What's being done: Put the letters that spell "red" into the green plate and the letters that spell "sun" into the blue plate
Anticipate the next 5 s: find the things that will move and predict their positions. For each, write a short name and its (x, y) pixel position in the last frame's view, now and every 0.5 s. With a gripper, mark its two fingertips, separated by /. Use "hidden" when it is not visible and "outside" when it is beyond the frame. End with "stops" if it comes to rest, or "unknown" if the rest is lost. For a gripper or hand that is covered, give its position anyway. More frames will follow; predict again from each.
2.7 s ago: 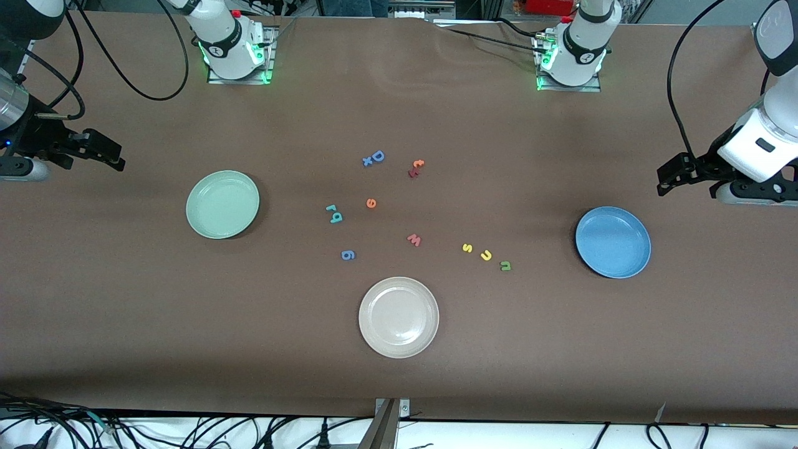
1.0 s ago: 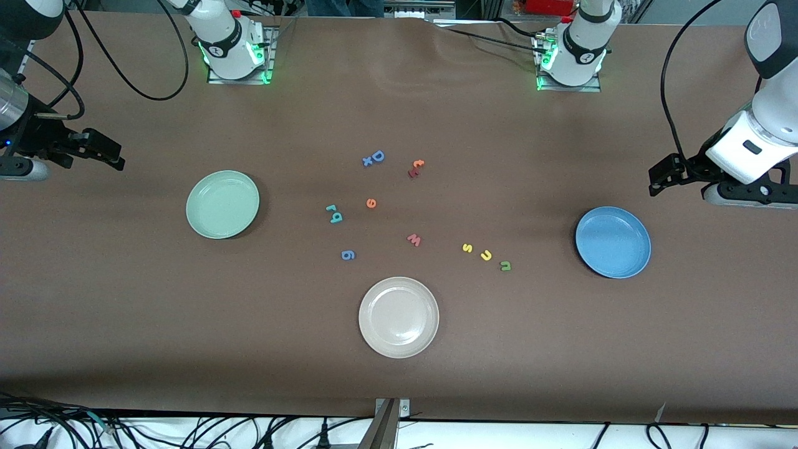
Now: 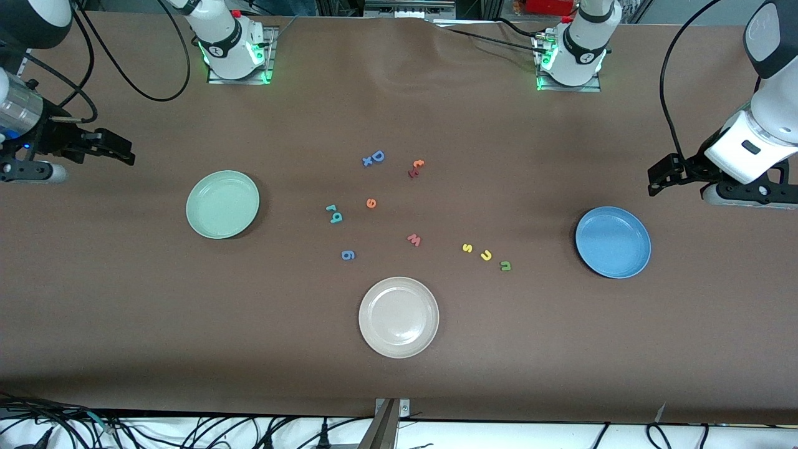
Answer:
robot's left gripper: (651, 191)/(699, 194) (650, 191)/(698, 194) (630, 194)/(676, 201) (582, 204)/(621, 226) (548, 215)/(569, 248) (519, 237)/(531, 271) (509, 248)/(513, 279) (518, 256)/(523, 284) (505, 251)/(511, 277) stops
robot's right gripper: (85, 160)/(132, 161) (139, 163)/(183, 165) (244, 172)/(282, 182) (314, 180)/(346, 193) (349, 191)/(372, 200) (364, 197)/(380, 203) (362, 202)/(377, 207) (364, 203)/(374, 206) (359, 207)/(367, 209) (304, 211)/(314, 213) (242, 212)/(253, 213)

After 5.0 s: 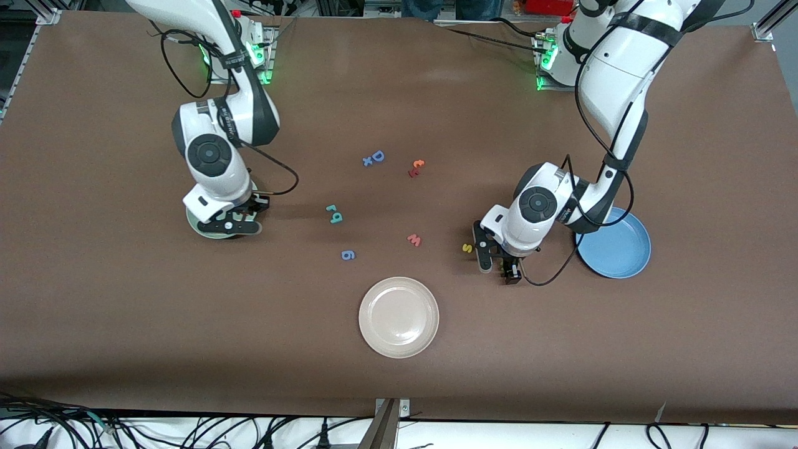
robot's left gripper: (500, 252)/(505, 275) (499, 257)/(502, 274) (502, 256)/(507, 279) (504, 259)/(509, 279) (505, 261)/(510, 282) (506, 265)/(510, 281) (507, 269)/(509, 279) (511, 272)/(515, 282) (572, 266)/(579, 276) (599, 247)/(608, 254) (596, 240)/(605, 246)
robot's right gripper: (240, 212)/(251, 213) (220, 207)/(230, 207) (217, 205)/(231, 206) (218, 205)/(248, 206) (255, 201)/(284, 205) (302, 212)/(323, 215) (323, 219)/(344, 218) (321, 221)/(341, 219) (323, 221)/(342, 219) (329, 220)/(346, 218) (332, 220)/(344, 219)

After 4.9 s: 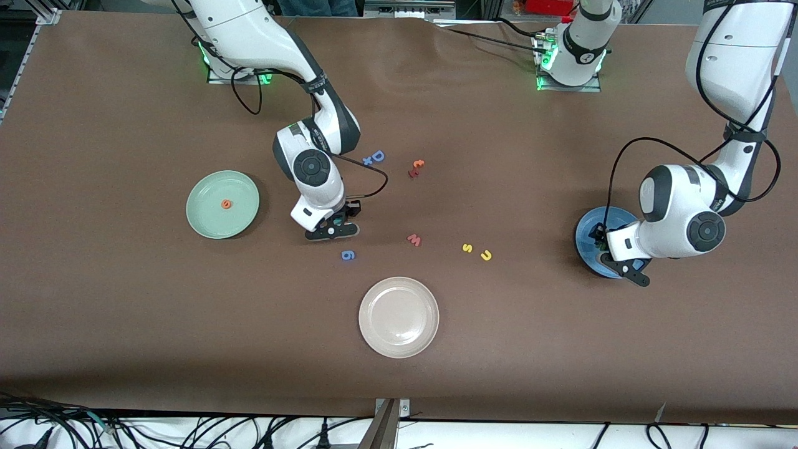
robot's left gripper: (596, 240)/(605, 246) (589, 239)/(615, 255) (555, 241)/(578, 263) (502, 238)/(530, 244) (489, 244)/(520, 239) (499, 251)/(530, 244) (495, 250)/(525, 242) (475, 254)/(502, 242) (495, 265)/(518, 252) (479, 262)/(500, 247) (477, 265)/(499, 250)
robot's right gripper: (332, 220)/(345, 219) (333, 222)/(343, 220) (313, 226)/(324, 224) (250, 223)/(262, 221) (224, 203)/(235, 201) (231, 196)/(241, 194) (227, 198)/(251, 192) (241, 195)/(274, 194) (294, 193)/(322, 202) (322, 201)/(337, 212) (325, 205)/(336, 215)

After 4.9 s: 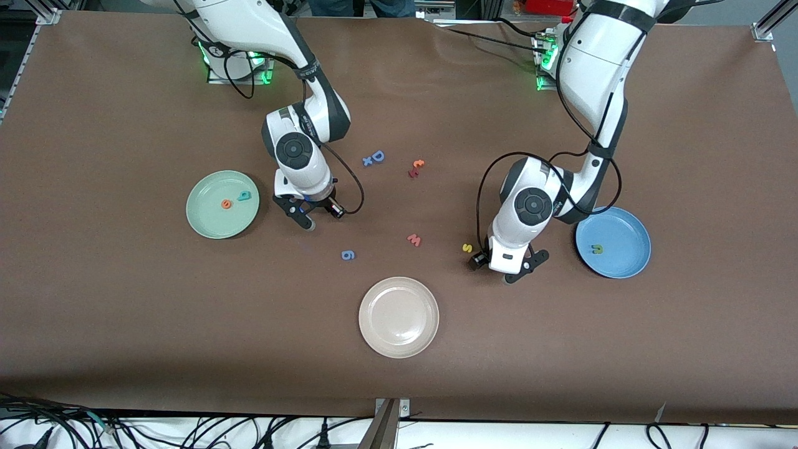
yellow letter u: hidden hidden hidden hidden hidden hidden hidden hidden (568, 265) (601, 257) (614, 253)
robot's left gripper: (476, 264)/(497, 249) (481, 266)/(502, 252) (480, 265)/(500, 252) (471, 260)/(490, 248) (472, 260)/(488, 249) (475, 259)/(484, 253) (477, 259)/(484, 254) (512, 269)/(521, 267) (567, 260)/(577, 263) (600, 248)/(608, 253) (612, 244)/(622, 252)
robot's right gripper: (324, 205)/(336, 215) (327, 205)/(337, 214) (331, 208)/(335, 211) (325, 205)/(329, 208) (269, 205)/(275, 207) (215, 202)/(221, 203) (200, 197)/(207, 198) (192, 195)/(217, 198) (188, 191)/(224, 194) (166, 182)/(207, 183) (134, 166)/(179, 165)

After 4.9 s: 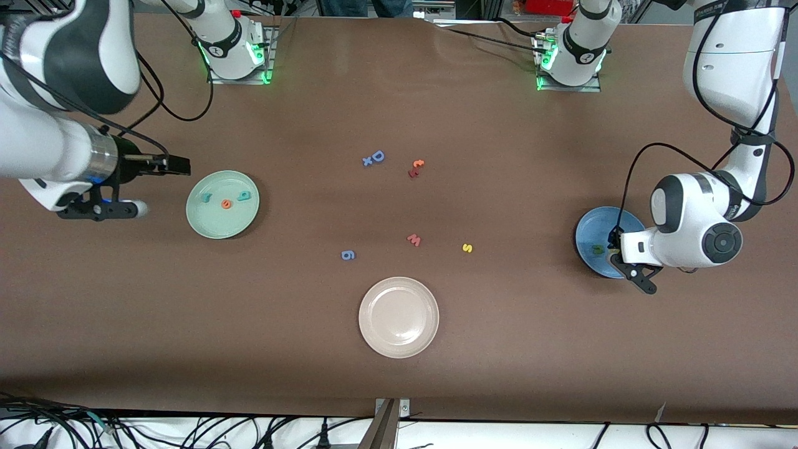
robot's left gripper: (611, 245)/(618, 251) (578, 239)/(600, 258) (508, 234)/(538, 246) (469, 234)/(500, 240) (461, 243)/(491, 251) (460, 240)/(487, 249) (462, 243)/(482, 249) (463, 244)/(480, 249) (464, 246)/(479, 251) (466, 248)/(475, 251) (481, 258)/(490, 262)
robot's right gripper: (143, 170)/(186, 169) (118, 169)/(165, 166) (90, 156)/(135, 156) (74, 151)/(121, 151) (72, 158)/(119, 158) (66, 168)/(113, 169) (70, 166)/(116, 169) stops

